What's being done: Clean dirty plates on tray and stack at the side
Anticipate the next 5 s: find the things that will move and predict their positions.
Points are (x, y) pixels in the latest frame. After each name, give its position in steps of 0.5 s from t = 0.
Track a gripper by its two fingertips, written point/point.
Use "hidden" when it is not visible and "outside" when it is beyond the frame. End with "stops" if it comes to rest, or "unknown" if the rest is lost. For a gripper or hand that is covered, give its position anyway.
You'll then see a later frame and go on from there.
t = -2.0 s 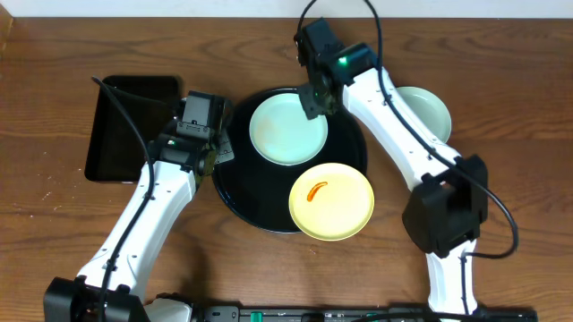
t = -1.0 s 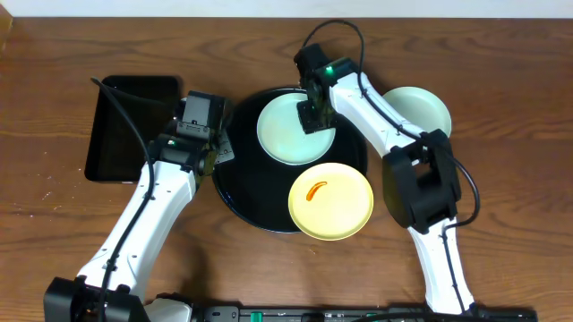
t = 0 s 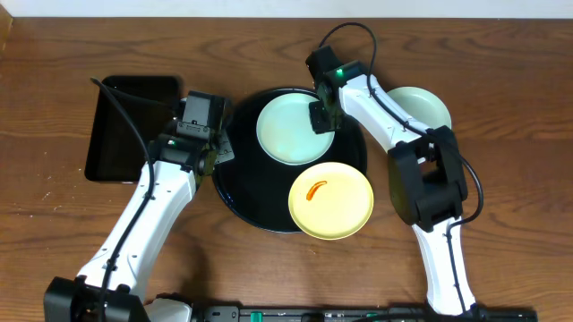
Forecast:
pale green plate: (295, 129) (305, 108) (315, 88) (319, 78) (316, 86) (313, 94) (321, 97) (350, 96) (396, 107) (412, 117) (410, 120)
robot's right gripper: (322, 128)/(334, 126) (336, 118)/(336, 118) (342, 61)/(342, 61) (331, 60)/(331, 60) (330, 53)/(330, 53) (328, 56)/(328, 56) (365, 68)/(365, 68) (413, 85)/(413, 85) (456, 112)/(456, 112) (443, 114)/(461, 122) (372, 136)/(392, 140)

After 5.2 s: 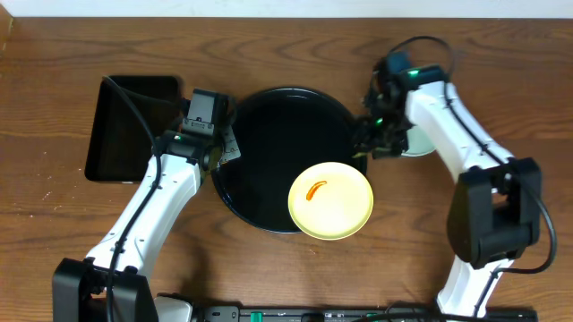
yellow plate: (330, 201) (330, 201) (330, 201) (330, 201) (330, 201) (330, 201) (321, 203) (314, 186) (303, 161) (290, 133) (284, 151)
orange sponge: (222, 150) (222, 150) (222, 150) (222, 150) (222, 150) (222, 150) (222, 150) (222, 150) (222, 150) (222, 150) (230, 132)
robot's left gripper: (220, 145)/(222, 145) (221, 145)/(222, 145) (221, 145)/(223, 145) (221, 146)/(223, 145) (221, 147)/(223, 146) (221, 147)/(223, 146) (221, 147)/(223, 146) (221, 147)/(223, 146) (221, 147)/(223, 146) (221, 147)/(223, 146) (229, 132)/(231, 131)
robot's right gripper: (355, 154)/(373, 156) (374, 178)/(388, 181) (341, 184)/(388, 196) (329, 216)/(373, 228) (339, 222)/(373, 236) (350, 222)/(368, 230) (352, 226)/(357, 228) (349, 212)/(349, 212) (344, 129)/(344, 129) (328, 134)/(328, 134) (322, 153)/(322, 153)

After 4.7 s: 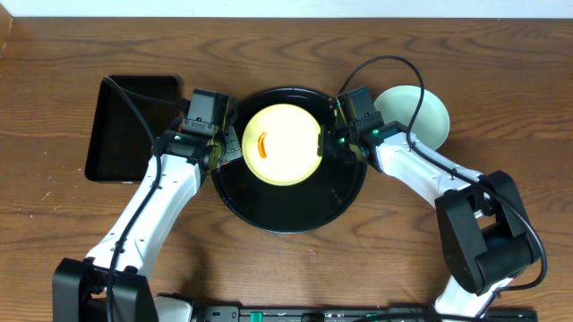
yellow plate: (282, 144) (286, 156) (289, 146) (289, 147) stops
orange sponge: (222, 150) (235, 120) (256, 121) (270, 131) (284, 141) (286, 156) (269, 154) (265, 139) (278, 136) (283, 146) (270, 145)
robot's left gripper: (221, 146)/(223, 145) (235, 127)/(237, 127) (257, 125)/(258, 125) (283, 135)/(284, 135) (287, 142)/(288, 141) (285, 156)/(286, 156) (263, 157)/(265, 156) (252, 139)/(254, 138) (284, 139)/(285, 138) (284, 148)/(285, 147) (264, 145)/(265, 144)

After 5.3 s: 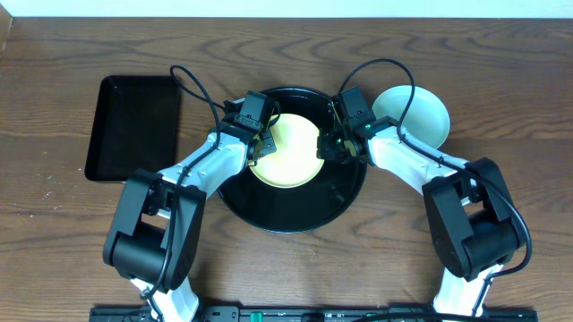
orange sponge: (262, 143) (251, 133) (280, 138) (288, 150) (274, 149) (263, 145) hidden (246, 147) (248, 151) stops
robot's left gripper: (255, 146)/(256, 145) (240, 130)/(242, 130) (282, 138)/(283, 138) (289, 151)/(291, 151) (269, 152)/(271, 151) (255, 148)/(256, 148) (216, 127)/(217, 127) (241, 145)/(243, 144) (246, 148)/(248, 148) stops
robot's right gripper: (324, 148)/(324, 148) (325, 149)/(325, 149) (325, 149)/(325, 149) (325, 149)/(325, 149) (325, 149)/(325, 149) (324, 149)/(324, 149) (324, 148)/(324, 148) (340, 115)/(340, 115) (325, 109)/(353, 104) (315, 138)/(330, 135) (320, 138)/(320, 138)

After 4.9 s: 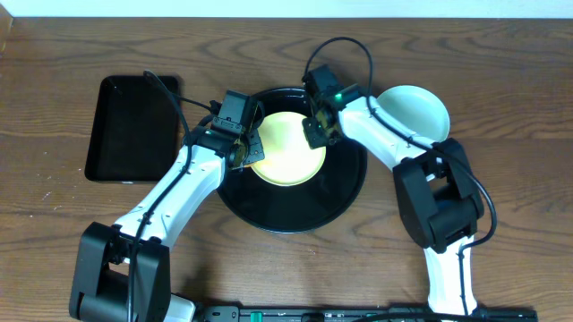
yellow plate: (286, 148) (294, 132) (326, 102) (331, 82) (340, 77) (338, 79) (338, 81) (353, 102) (380, 117) (386, 117) (386, 117)
robot's right gripper: (320, 137)/(320, 137) (325, 111)/(325, 111) (359, 76)/(359, 76) (355, 71)/(355, 71) (355, 58)/(355, 58) (349, 60)/(349, 60) (349, 60)/(349, 60) (368, 72)/(368, 72) (445, 84)/(445, 84) (418, 103)/(418, 103) (404, 129)/(404, 129)

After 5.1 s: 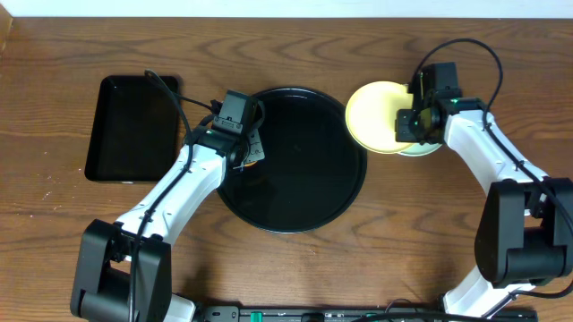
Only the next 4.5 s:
yellow plate: (386, 117) (386, 117) (388, 118) (396, 118) (408, 118) stops
robot's left gripper: (247, 148)/(249, 148) (247, 148)/(249, 148) (247, 148)/(249, 148) (247, 148)/(249, 148) (247, 148)/(249, 147) (243, 141)/(244, 141) (244, 153)/(246, 152) (249, 147)/(250, 147) (199, 112)/(201, 111) (128, 122)/(130, 121)
robot's right gripper: (409, 129)/(409, 129) (417, 118)/(417, 118) (416, 123)/(416, 123) (433, 128)/(433, 128) (438, 108)/(439, 108) (343, 108)/(380, 106) (334, 114)/(372, 109) stops

